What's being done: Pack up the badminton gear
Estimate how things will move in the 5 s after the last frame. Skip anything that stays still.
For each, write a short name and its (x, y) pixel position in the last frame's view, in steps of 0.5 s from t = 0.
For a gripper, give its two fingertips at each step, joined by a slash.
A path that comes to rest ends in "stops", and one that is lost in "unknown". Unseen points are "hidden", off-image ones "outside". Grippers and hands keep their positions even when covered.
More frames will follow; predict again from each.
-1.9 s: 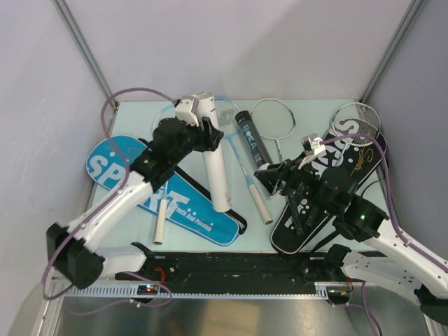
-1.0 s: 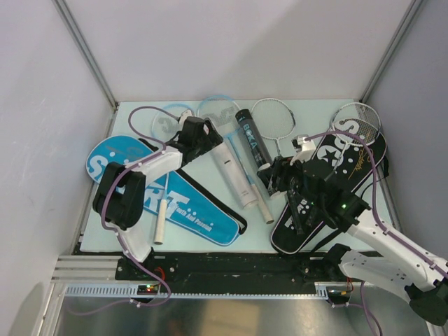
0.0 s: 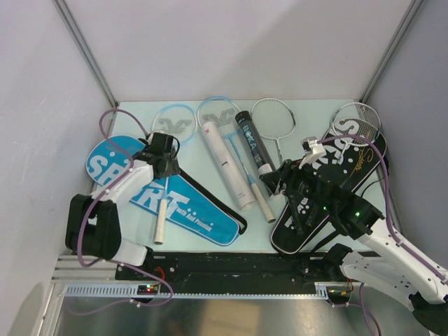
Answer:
blue badminton racket: (169, 165) (168, 162) (167, 154) (166, 147) (168, 146) (168, 139) (165, 129) (161, 118) (172, 119) (177, 127) (180, 140)
robot's left gripper: (154, 175)/(171, 171) (162, 180)/(171, 179) (171, 178)/(171, 178) (170, 158)/(170, 158) (176, 163)/(176, 163) (179, 155)/(179, 155) (178, 157)/(178, 157) (180, 152)/(180, 152) (189, 154)/(189, 154) (188, 155)/(190, 154) (186, 158)/(195, 155)
robot's right gripper: (261, 176)/(273, 172) (263, 178)/(275, 173) (262, 180)/(273, 176) (240, 181)/(253, 180) (204, 184)/(217, 183) (191, 192)/(203, 189) (195, 193)/(203, 190) (200, 194)/(207, 188) (197, 199)/(203, 194) (201, 196)/(203, 195) (213, 207)/(215, 206)

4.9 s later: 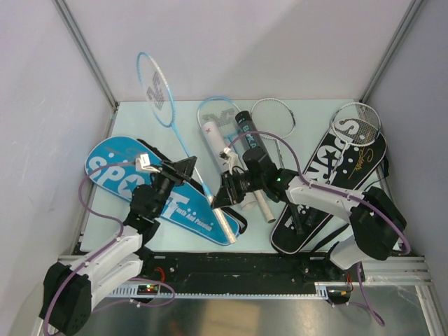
blue badminton racket: (180, 140) (178, 143) (173, 150) (178, 151) (208, 121) (224, 111) (227, 117) (230, 120) (232, 122) (226, 139) (214, 172)
robot's left gripper: (186, 159)/(194, 156) (194, 153)/(194, 153) (187, 158)/(187, 158) (183, 160)/(185, 156) (180, 175)/(189, 167) (186, 179)/(192, 173) (184, 192)/(192, 185) (182, 185)/(189, 179) (182, 183)/(182, 183) (170, 177)/(170, 177) (165, 186)/(165, 186)
robot's right gripper: (212, 205)/(214, 204) (214, 210)/(219, 207) (209, 209)/(219, 202) (209, 208)/(212, 206) (232, 184)/(235, 182) (247, 187)/(250, 185) (251, 191)/(254, 189) (253, 193)/(256, 191) (254, 193)/(257, 191) (251, 202)/(254, 201) (245, 234)/(247, 233)

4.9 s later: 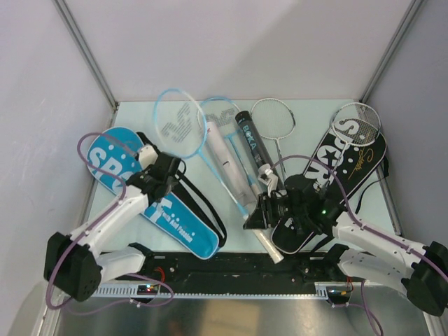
blue badminton racket: (212, 167) (223, 193) (219, 204) (209, 208) (193, 191) (182, 178) (177, 175) (175, 174) (176, 172) stops
blue racket bag: (155, 190) (158, 190) (164, 188) (171, 185) (176, 183) (177, 182) (176, 181) stops
robot's left gripper: (164, 183)/(164, 183) (169, 184)/(169, 184) (176, 181)/(176, 181) (181, 179)/(181, 179) (187, 180)/(187, 180) (190, 182)/(190, 182) (186, 184)/(186, 184) (179, 191)/(190, 185) (186, 188)/(186, 188) (184, 188)/(184, 188) (177, 191)/(177, 191)
robot's right gripper: (244, 226)/(246, 224) (257, 244)/(259, 243) (255, 253)/(257, 253) (243, 250)/(245, 250) (222, 231)/(224, 231) (205, 217)/(208, 216) (202, 216)/(205, 215) (200, 216)/(203, 216) (200, 214)/(203, 213) (202, 209)/(204, 209) (198, 208)/(202, 208)

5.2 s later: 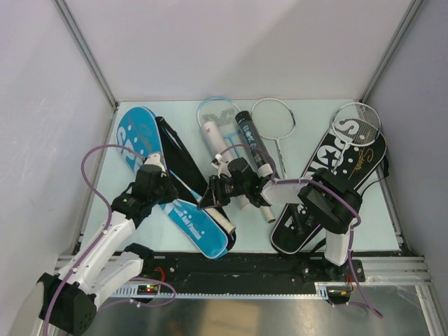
white shuttlecock tube: (229, 165) (229, 165) (229, 165) (229, 165) (229, 165) (229, 165) (229, 165) (229, 165) (228, 166) (223, 168) (211, 174)
blue badminton racket: (172, 169) (173, 171) (171, 175) (169, 176) (167, 177) (163, 179) stops
blue badminton racket: (236, 152) (236, 152) (236, 152) (236, 152) (236, 152) (236, 152) (236, 152) (236, 152) (235, 152) (230, 151) (223, 147)
robot's left gripper: (176, 191)/(176, 191) (179, 191)/(179, 191) (179, 188)/(179, 188) (179, 185)/(179, 185) (175, 186)/(175, 186) (173, 188)/(173, 188) (166, 191)/(166, 191) stops
robot's right gripper: (198, 206)/(201, 206) (198, 205)/(200, 205) (191, 214)/(194, 213) (191, 213)/(196, 213) (205, 186)/(216, 184) (240, 168)/(248, 167) (245, 172)/(251, 170) (248, 182)/(255, 180) (249, 181)/(252, 180) (242, 180)/(245, 179) (234, 170)/(237, 170)

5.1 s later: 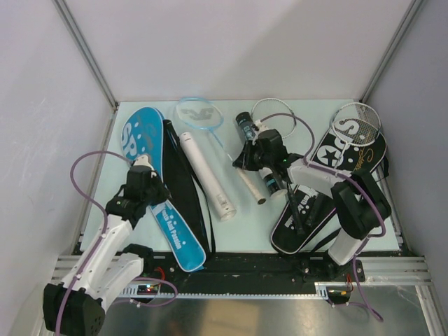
blue badminton racket: (161, 181) (161, 181) (161, 181) (161, 181) (161, 181) (161, 181) (160, 179) (158, 178) (154, 176) (150, 179) (151, 181)
blue badminton racket: (221, 146) (225, 147) (227, 149) (228, 149) (228, 149) (228, 149) (226, 149) (222, 150) (213, 152) (202, 170) (194, 189)
blue racket bag: (167, 186) (167, 185) (167, 185) (167, 185) (167, 185) (167, 185) (166, 183) (165, 181) (160, 180) (154, 181) (154, 182)
robot's left gripper: (168, 191)/(168, 191) (170, 188)/(170, 188) (172, 187)/(172, 187) (172, 187)/(172, 187) (172, 187)/(172, 187) (172, 187)/(172, 187) (171, 186)/(171, 186) (164, 184)/(164, 184) (159, 182)/(159, 182) (159, 180)/(159, 180) (162, 179)/(162, 179)
robot's right gripper: (234, 164)/(237, 164) (238, 156)/(238, 156) (239, 179)/(243, 178) (242, 181)/(249, 178) (247, 180)/(256, 177) (251, 182)/(260, 178) (249, 184)/(254, 182) (241, 185)/(246, 183) (236, 179)/(241, 177) (231, 204)/(236, 201) (224, 228)/(228, 224)

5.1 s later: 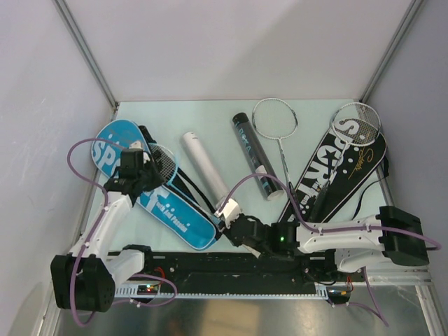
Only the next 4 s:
blue badminton racket: (151, 181) (157, 185) (159, 187) (158, 189) (158, 190) (156, 190) (153, 191) stops
blue badminton racket: (192, 193) (174, 189) (166, 186) (163, 185) (162, 186) (160, 187) (157, 188) stops
blue racket bag: (154, 183) (161, 189) (164, 192) (162, 194) (161, 195) (160, 196) (158, 196) stops
robot's left gripper: (164, 179)/(164, 179) (172, 182)/(172, 182) (178, 187)/(178, 187) (178, 191)/(178, 191) (176, 195)/(176, 195) (176, 196)/(176, 196) (175, 199)/(175, 199) (166, 197)/(173, 190) (170, 212)/(180, 206)
robot's right gripper: (222, 229)/(226, 224) (209, 220)/(212, 216) (196, 209)/(200, 205) (190, 212)/(195, 210) (197, 218)/(204, 215) (200, 227)/(205, 224) (194, 233)/(197, 232) (192, 233)/(195, 232) (192, 233)/(193, 232)

